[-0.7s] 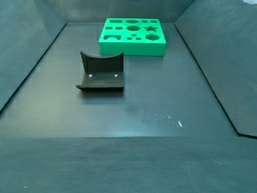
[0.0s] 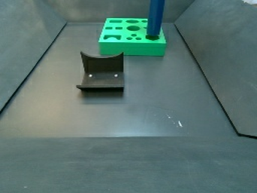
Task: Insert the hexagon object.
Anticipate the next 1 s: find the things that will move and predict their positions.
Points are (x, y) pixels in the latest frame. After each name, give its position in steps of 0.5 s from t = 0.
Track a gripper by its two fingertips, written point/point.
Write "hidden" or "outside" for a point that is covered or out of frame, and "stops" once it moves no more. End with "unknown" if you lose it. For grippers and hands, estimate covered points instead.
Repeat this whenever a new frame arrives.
blue hexagon peg: (156, 11) (155, 17) (157, 24)
robot gripper: outside (147, 10)/(165, 10) (150, 16)/(167, 17)

